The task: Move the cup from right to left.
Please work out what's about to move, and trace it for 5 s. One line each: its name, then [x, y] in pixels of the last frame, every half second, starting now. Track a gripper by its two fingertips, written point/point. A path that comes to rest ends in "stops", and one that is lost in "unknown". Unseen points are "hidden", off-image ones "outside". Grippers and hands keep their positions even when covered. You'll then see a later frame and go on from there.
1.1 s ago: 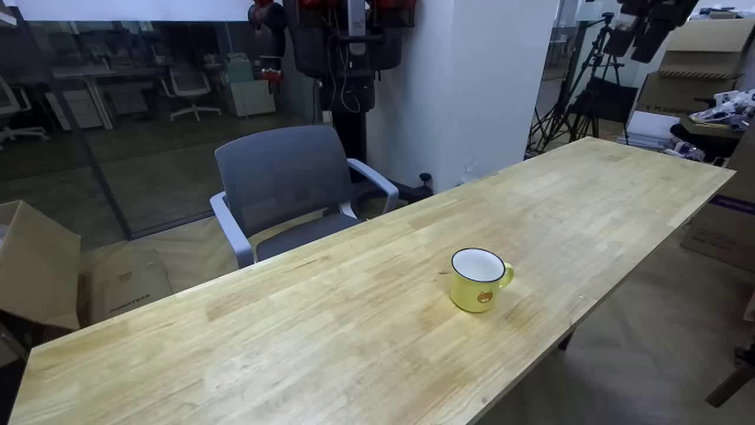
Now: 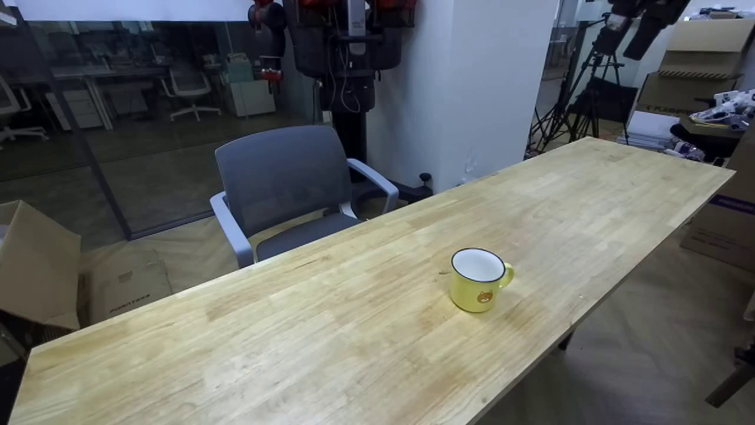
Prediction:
yellow mug: [479, 280] [479, 280] [479, 280] [479, 280] [479, 280] [479, 280] [478, 280] [473, 278] [468, 277] [463, 275] [459, 269]
gripper: [631, 56]/[604, 51] [578, 93]/[551, 101] [552, 150]/[538, 172] [539, 160]/[527, 181] [510, 199]/[507, 223] [498, 224]/[499, 249] [495, 231]/[497, 255] [477, 238]/[473, 264] [468, 254]/[465, 268] [461, 262]/[461, 265] [461, 263]/[461, 266]

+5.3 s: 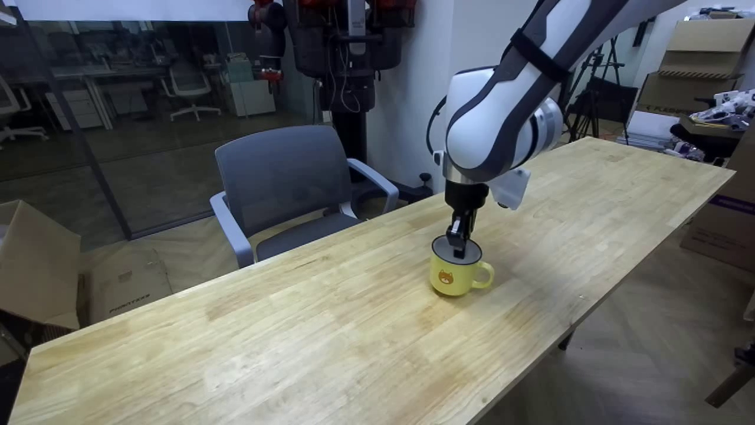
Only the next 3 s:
yellow mug: [457, 266] [473, 241] [489, 221] [499, 233] [492, 233] stops
gripper: [461, 255]/[459, 257] [475, 219]/[473, 220] [507, 218]/[504, 219] [520, 231]/[517, 231] [514, 232]/[510, 232] [510, 228]/[498, 229] [513, 215]/[482, 218]

